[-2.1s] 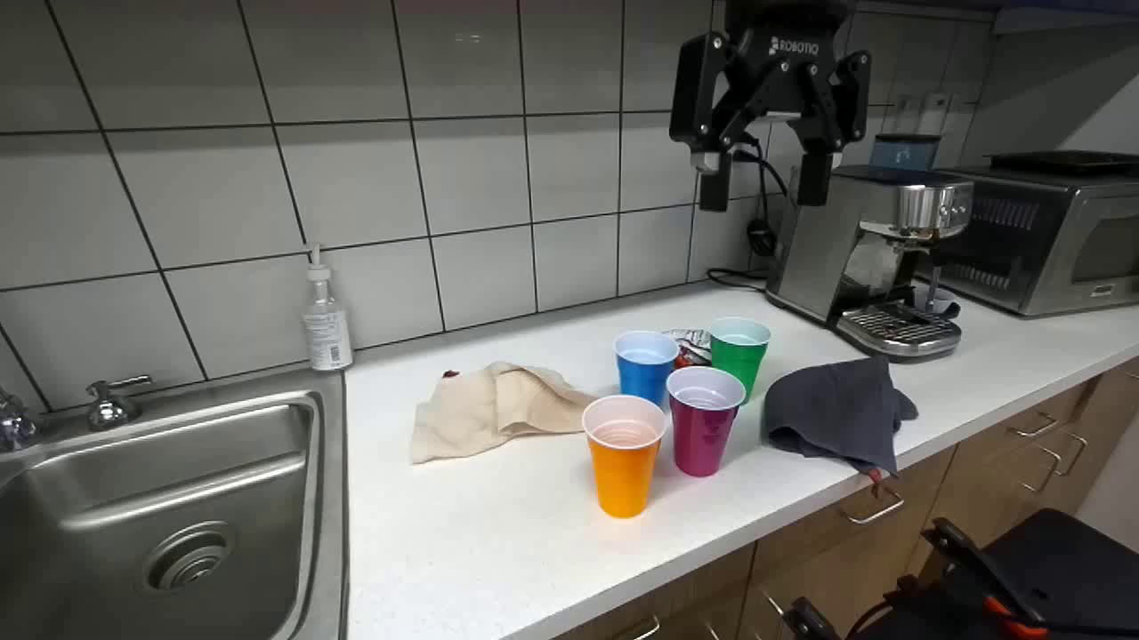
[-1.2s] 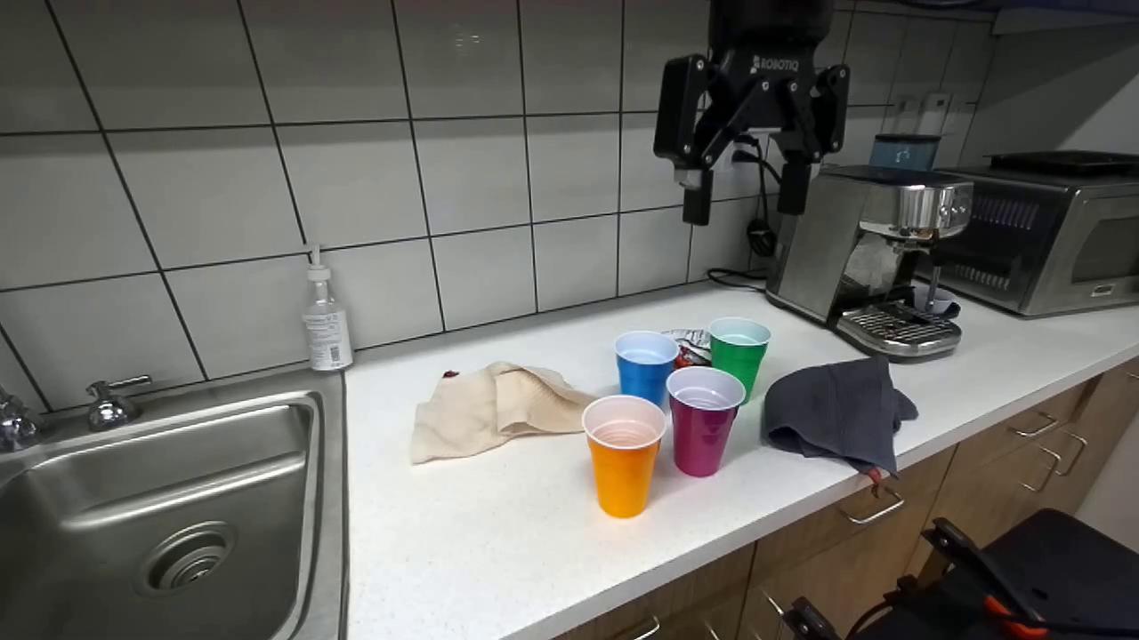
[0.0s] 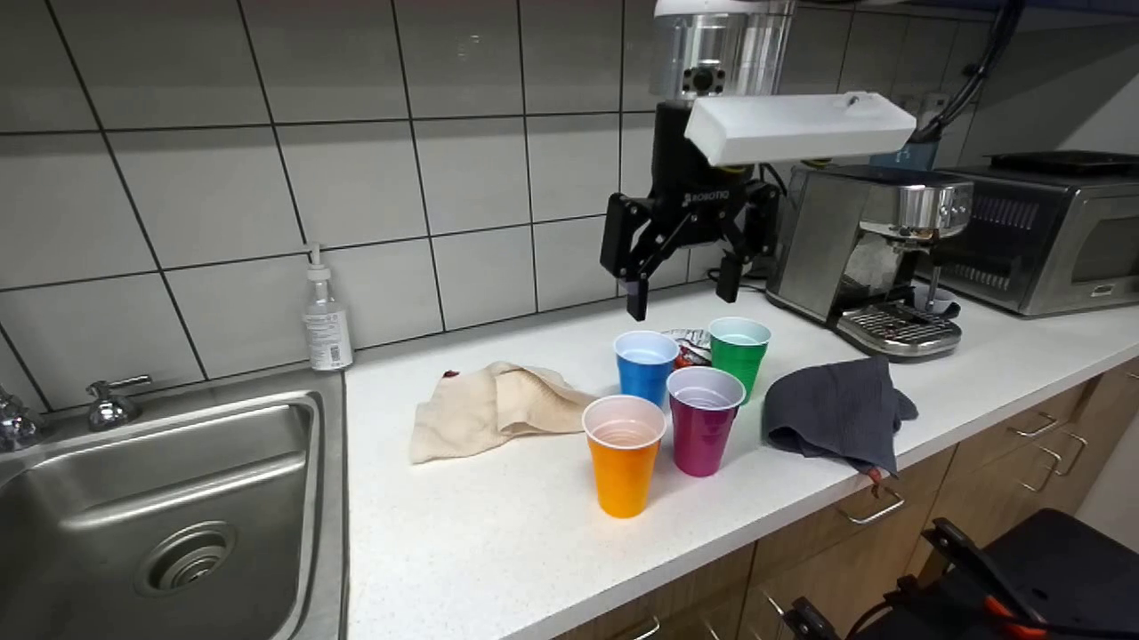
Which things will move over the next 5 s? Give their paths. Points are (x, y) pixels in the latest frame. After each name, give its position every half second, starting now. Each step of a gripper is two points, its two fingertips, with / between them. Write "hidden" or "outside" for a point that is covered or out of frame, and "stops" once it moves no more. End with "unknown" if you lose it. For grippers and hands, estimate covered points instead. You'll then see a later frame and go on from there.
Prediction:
orange plastic cup: (623, 455) (623, 455) (623, 455) (623, 455) (623, 455) (623, 455) (623, 455) (630, 461) (620, 462) (610, 458) (599, 428)
gripper: (721, 294)/(642, 313) (700, 335)/(618, 351) (695, 369)/(614, 382) (698, 396)/(617, 410) (705, 407)/(624, 421) (712, 421)/(632, 434) (717, 432)/(639, 445) (693, 449)/(659, 455) (661, 443)/(657, 444) (649, 436)/(645, 437) (635, 405)/(631, 406)

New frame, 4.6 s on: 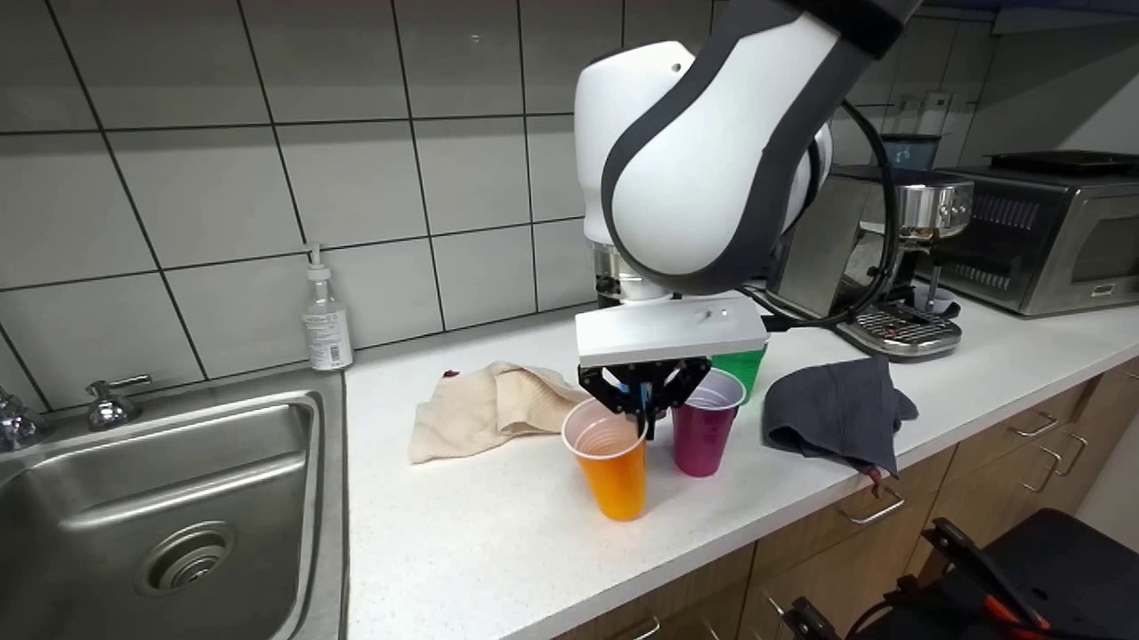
orange plastic cup: (609, 457) (597, 421) (598, 381) (606, 338) (614, 296) (622, 289) (630, 296) (635, 307) (637, 319) (640, 330) (642, 353)
gripper: (647, 433)/(643, 434) (633, 398)/(629, 398) (634, 353)/(630, 354) (637, 304)/(633, 304) (648, 275)/(644, 275) (665, 261)/(662, 261) (667, 279)/(664, 279) (670, 290)/(667, 290) (671, 305)/(668, 305) (672, 315)/(669, 315) (675, 323)/(670, 322)

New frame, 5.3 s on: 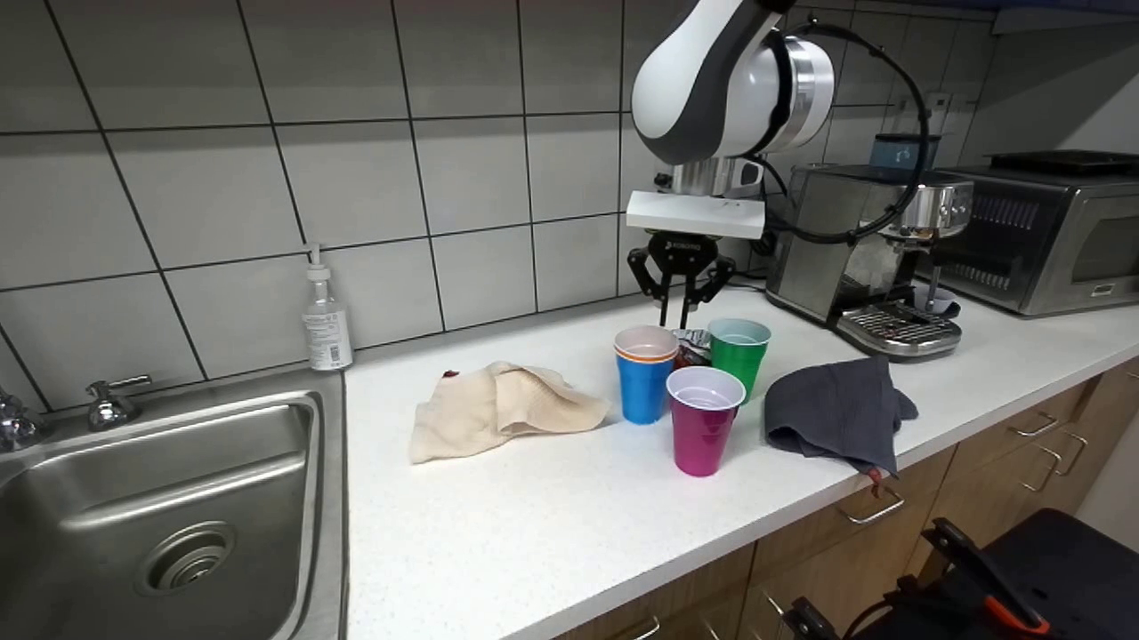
gripper: (681, 325)/(665, 324) (688, 315)/(634, 311) (707, 295)/(638, 296) (723, 296)/(651, 304) (711, 322)/(638, 335) (705, 342)/(635, 358) (695, 351)/(627, 368) (694, 365)/(627, 382) (702, 380)/(637, 399) (712, 394)/(649, 416) (700, 410)/(670, 421)

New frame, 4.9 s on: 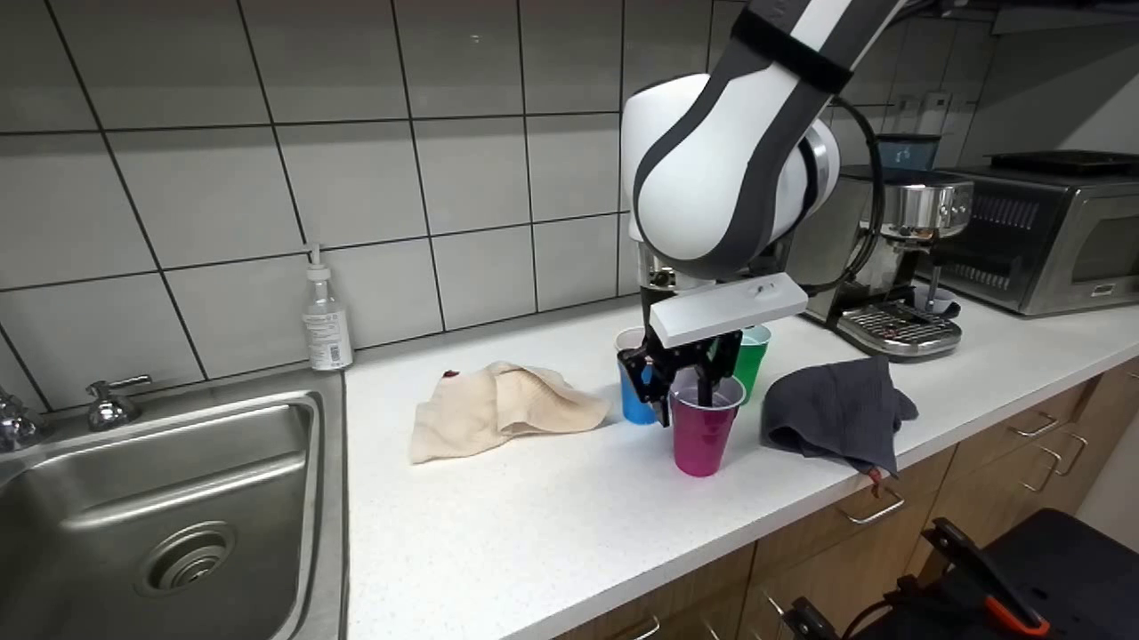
purple plastic cup: (703, 420) (711, 421) (712, 421) (713, 406) (715, 389) (707, 359) (697, 326) (686, 292) (678, 283) (672, 278) (668, 281)
gripper: (703, 407)/(664, 421) (686, 415)/(683, 416) (685, 415)/(682, 416) (686, 402)/(683, 403) (689, 381)/(686, 382) (686, 354)/(683, 355) (674, 312)/(671, 313) (659, 281)/(656, 282) (649, 269)/(646, 270) stops

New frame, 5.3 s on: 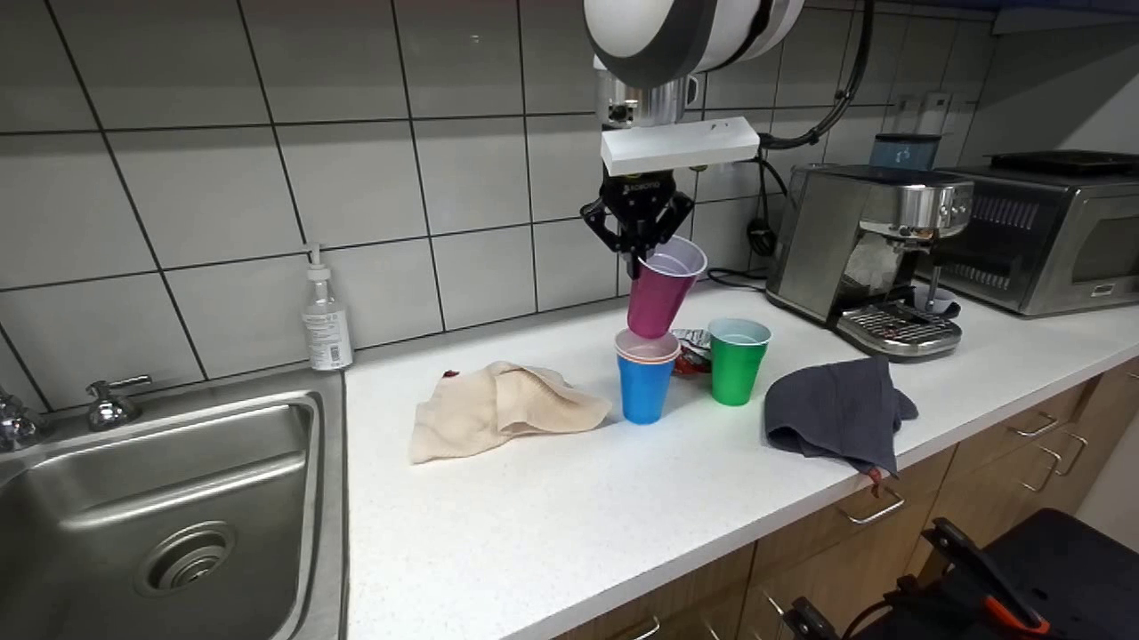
purple plastic cup: (662, 286) (657, 294) (653, 304) (657, 320) (658, 329) (656, 333) (652, 342) (650, 357) (648, 368) stops
gripper: (637, 274)/(634, 275) (630, 281)/(627, 282) (629, 292)/(626, 293) (633, 309)/(630, 309) (634, 320)/(631, 321) (631, 322)/(628, 323) (634, 321)/(619, 325) (651, 305)/(602, 318) (662, 288)/(601, 303) (689, 279)/(627, 292) (722, 272)/(660, 286)

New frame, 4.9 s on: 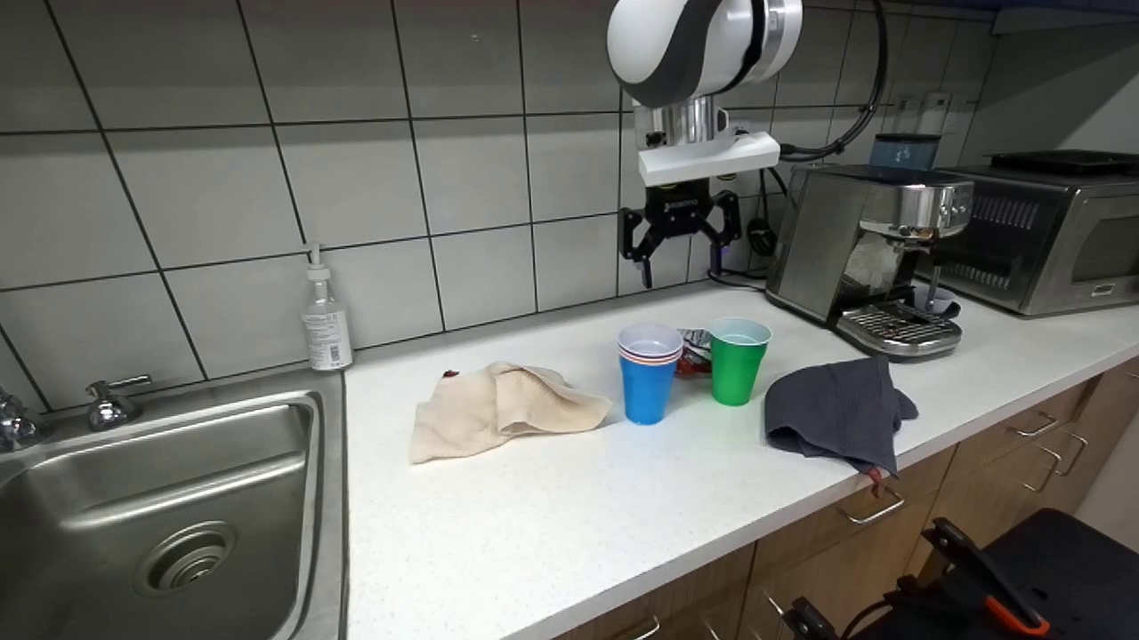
gripper: (712, 273)/(651, 286) (731, 273)/(669, 287) (731, 273)/(669, 288) (731, 274)/(669, 289) (740, 270)/(684, 286) (749, 273)/(702, 291) (748, 282)/(711, 304) (741, 297)/(710, 322) (735, 312)/(707, 339) (730, 325)/(705, 353) (737, 340)/(712, 368)

